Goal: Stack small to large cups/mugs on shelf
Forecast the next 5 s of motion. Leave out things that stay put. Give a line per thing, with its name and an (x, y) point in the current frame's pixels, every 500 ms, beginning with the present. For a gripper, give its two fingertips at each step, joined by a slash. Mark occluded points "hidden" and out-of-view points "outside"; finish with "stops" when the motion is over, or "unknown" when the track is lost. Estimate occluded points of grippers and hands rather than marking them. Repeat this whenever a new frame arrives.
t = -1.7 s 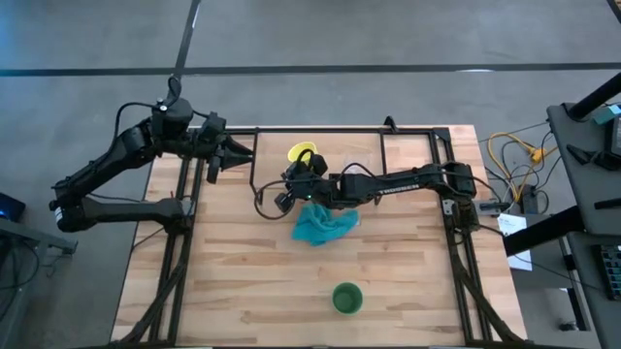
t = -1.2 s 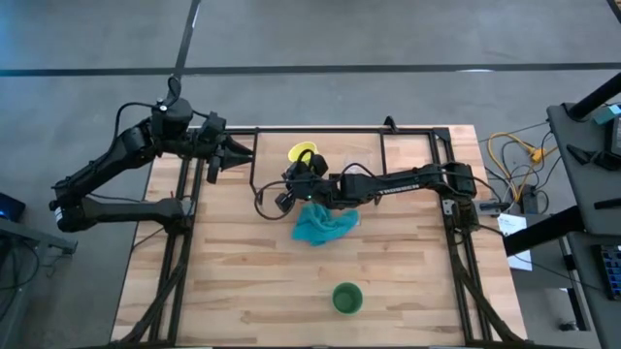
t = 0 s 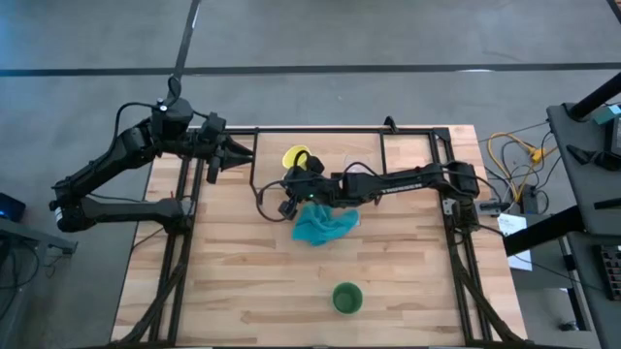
robot's left gripper: (252, 154)/(251, 159) (251, 154)/(251, 159) (254, 156)/(254, 161) (276, 156)/(276, 161) (285, 166)/(285, 170) (287, 165)/(286, 171) (291, 165)/(290, 170) (291, 166)/(291, 167) stops

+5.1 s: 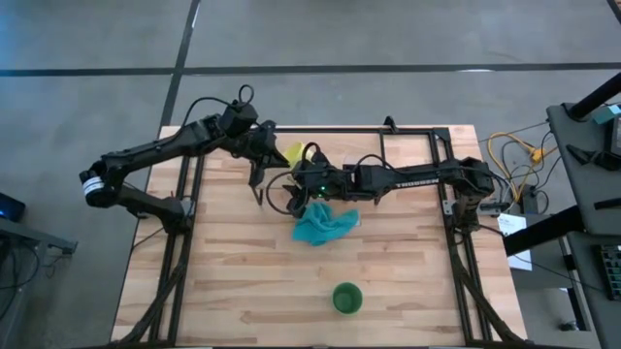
robot's left gripper: (289, 163)/(289, 163) (291, 164)/(291, 164) (297, 168)/(297, 168) (301, 167)/(301, 167) (302, 167)/(302, 167) (302, 166)/(301, 168) (302, 165)/(301, 169) (302, 162)/(301, 167) (297, 151)/(296, 156) (287, 151)/(287, 156) (282, 146)/(282, 151)
robot's right gripper: (283, 187)/(287, 181) (287, 188)/(290, 182) (289, 187)/(293, 182) (291, 182)/(294, 177) (290, 183)/(294, 177) (290, 184)/(295, 177) (293, 185)/(298, 178) (297, 189)/(302, 182) (304, 197)/(308, 190) (314, 183)/(318, 175) (323, 174)/(326, 167)

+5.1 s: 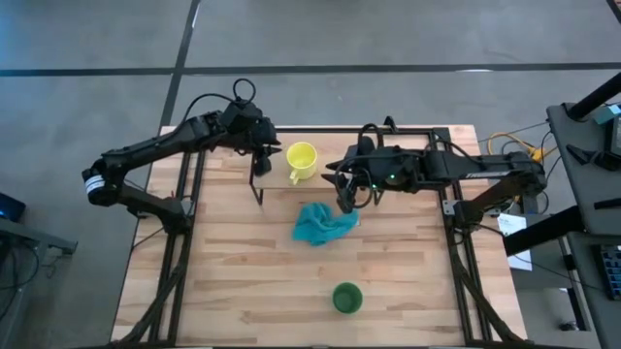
yellow mug: (302, 162) (302, 162) (303, 163) (305, 164) (308, 165) (308, 165) (308, 165) (310, 165) (313, 165) stops
robot's left gripper: (280, 144)/(281, 149) (280, 146)/(281, 150) (287, 146)/(288, 150) (288, 149)/(289, 154) (292, 149)/(293, 154) (293, 146)/(294, 151) (289, 154)/(290, 158) (295, 162)/(296, 166) (299, 162)/(300, 166) stops

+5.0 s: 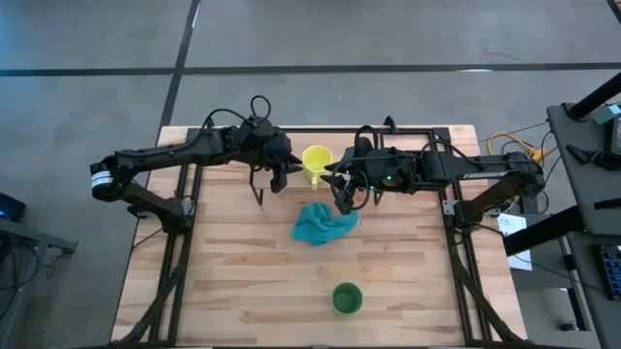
green cup: (346, 298) (346, 298) (346, 298) (346, 298) (346, 298) (343, 296) (330, 279) (311, 248) (295, 229) (297, 234) (297, 239)
robot's left gripper: (302, 163)/(303, 168) (288, 178)/(288, 182) (265, 182)/(264, 187) (256, 179)/(255, 184) (257, 180)/(256, 185) (257, 180)/(256, 185) (257, 180)/(256, 185) (249, 209)/(245, 214) (268, 213)/(264, 218) (273, 221)/(269, 226) (283, 230)/(278, 234)
robot's right gripper: (321, 176)/(325, 169) (338, 212)/(339, 204) (354, 255)/(355, 248) (348, 274)/(350, 266) (352, 292)/(354, 283) (346, 284)/(347, 280) (339, 274)/(339, 274) (319, 236)/(319, 236) (305, 213)/(305, 213) (308, 217)/(308, 217) (307, 224)/(307, 224)

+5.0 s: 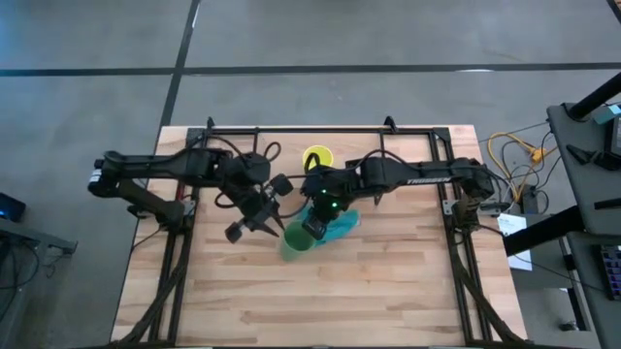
green cup: (297, 239) (295, 241) (294, 243) (293, 243) (293, 243) (293, 241) (293, 239) (291, 237) (286, 232) (289, 215) (282, 190)
robot's left gripper: (283, 230)/(278, 234) (285, 235)/(280, 240) (285, 239)/(280, 244) (283, 241)/(278, 245) (281, 243)/(280, 244) (281, 243)/(280, 243) (278, 242)/(278, 242) (277, 242)/(277, 242) (274, 238)/(274, 238) (279, 223)/(279, 223) (272, 198)/(272, 199)
robot's right gripper: (307, 224)/(307, 224) (303, 226)/(303, 226) (301, 226)/(301, 226) (301, 226)/(301, 226) (300, 225)/(300, 225) (297, 224)/(297, 224) (297, 223)/(297, 222) (297, 225)/(298, 221) (301, 221)/(302, 218) (313, 235)/(313, 231) (322, 238)/(322, 234)

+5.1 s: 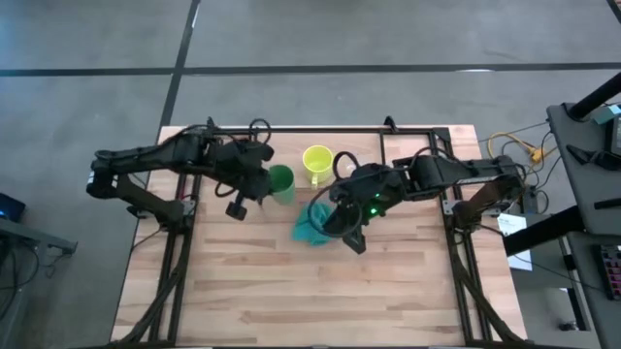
green cup: (280, 184) (278, 172) (277, 160) stops
robot's left gripper: (272, 193)/(272, 193) (271, 172)/(271, 172) (272, 166)/(272, 166) (273, 166)/(273, 166) (273, 165)/(273, 165) (273, 165)/(273, 165) (272, 164)/(272, 167) (267, 161)/(267, 165) (250, 153)/(250, 157) (218, 153)/(218, 155) (188, 145)/(188, 148)
robot's right gripper: (323, 234)/(323, 230) (326, 230)/(326, 226) (326, 230)/(326, 226) (326, 230)/(326, 226) (326, 230)/(326, 226) (326, 230)/(326, 226) (326, 230)/(326, 226) (326, 230)/(326, 226) (332, 227)/(332, 222) (369, 216)/(366, 211) (421, 197)/(418, 191)

